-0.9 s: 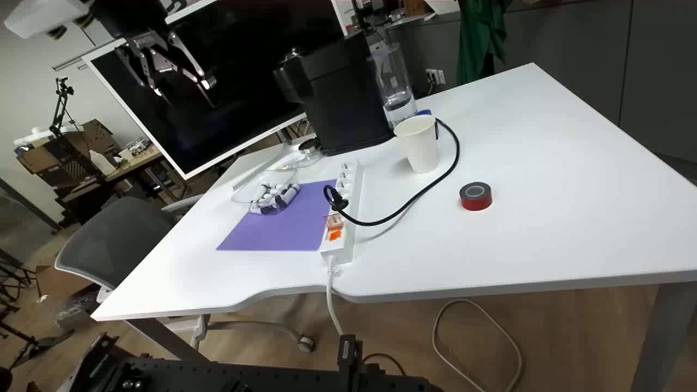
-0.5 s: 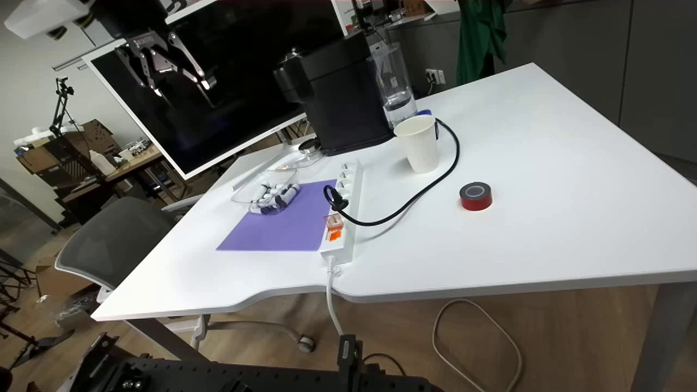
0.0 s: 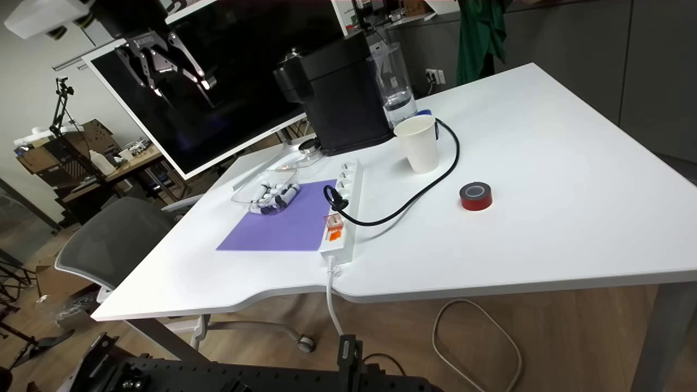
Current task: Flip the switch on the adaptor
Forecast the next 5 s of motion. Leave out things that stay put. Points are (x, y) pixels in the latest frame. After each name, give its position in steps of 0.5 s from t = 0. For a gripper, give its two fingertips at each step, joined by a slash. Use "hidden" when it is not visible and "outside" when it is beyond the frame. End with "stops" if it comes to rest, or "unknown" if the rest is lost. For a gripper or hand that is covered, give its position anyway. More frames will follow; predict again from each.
black robot gripper: (172, 107)/(213, 107) (200, 115)/(236, 110) (228, 123)/(258, 112) (257, 137)/(280, 125) (286, 164)/(298, 157) (305, 185)/(312, 181) (316, 203)/(321, 200) (325, 222)/(330, 219) (332, 231)/(336, 229) (336, 235)/(340, 232) (335, 236)/(340, 234)

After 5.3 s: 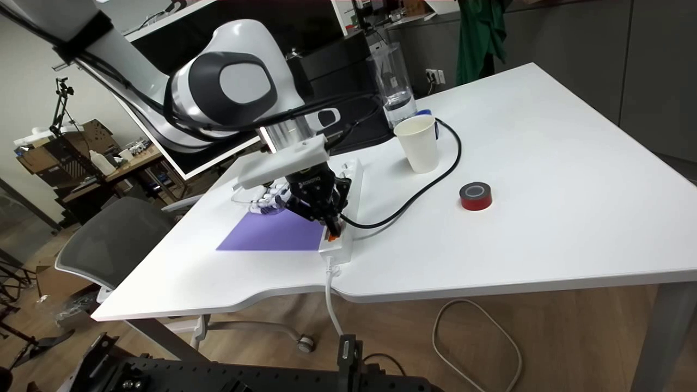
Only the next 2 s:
black robot gripper: (334, 236)/(339, 234) (334, 236)/(338, 234) (333, 236)/(338, 234) (303, 225)/(319, 218) (267, 213)/(298, 200)

